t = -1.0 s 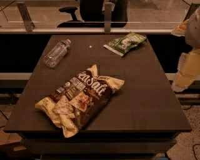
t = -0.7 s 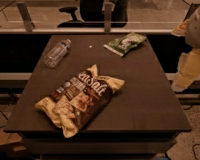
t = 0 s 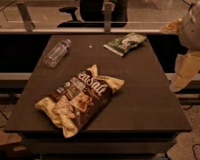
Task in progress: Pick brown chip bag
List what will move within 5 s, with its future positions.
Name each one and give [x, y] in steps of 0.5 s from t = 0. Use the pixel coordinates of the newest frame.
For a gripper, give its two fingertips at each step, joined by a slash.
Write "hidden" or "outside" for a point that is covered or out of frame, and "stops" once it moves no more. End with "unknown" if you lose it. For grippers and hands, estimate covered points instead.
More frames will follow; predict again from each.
robot gripper with yellow fingers: [160, 31]/[172, 90] [145, 30]/[169, 88] [129, 32]/[167, 85] [117, 38]/[161, 87] [108, 44]/[156, 89] [99, 51]/[147, 91] [88, 60]/[135, 95] [80, 64]/[126, 96] [71, 68]/[117, 98] [64, 74]/[111, 100] [63, 78]/[109, 102]

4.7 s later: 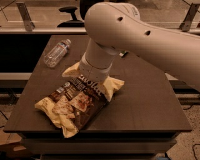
brown chip bag: [80, 99] [80, 99] [79, 99] [80, 99] [80, 98] [81, 97] [86, 92] [91, 84] [95, 75] [99, 66] [101, 59]
robot gripper with yellow fingers: [62, 76]/[109, 101] [63, 79]/[108, 102] [63, 82]/[107, 103] [65, 84]/[106, 104] [69, 85]/[103, 102] [74, 86]/[101, 101] [80, 82]/[104, 97] [86, 75]/[107, 90] [90, 65]/[112, 81] [94, 56]/[116, 71] [95, 48]/[119, 64]

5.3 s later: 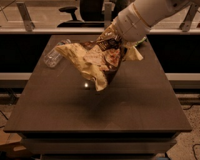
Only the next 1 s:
brown chip bag: [102, 55] [102, 51] [103, 48]
robot gripper with yellow fingers: [96, 43]/[121, 59] [97, 39]/[122, 56] [99, 36]/[123, 53]

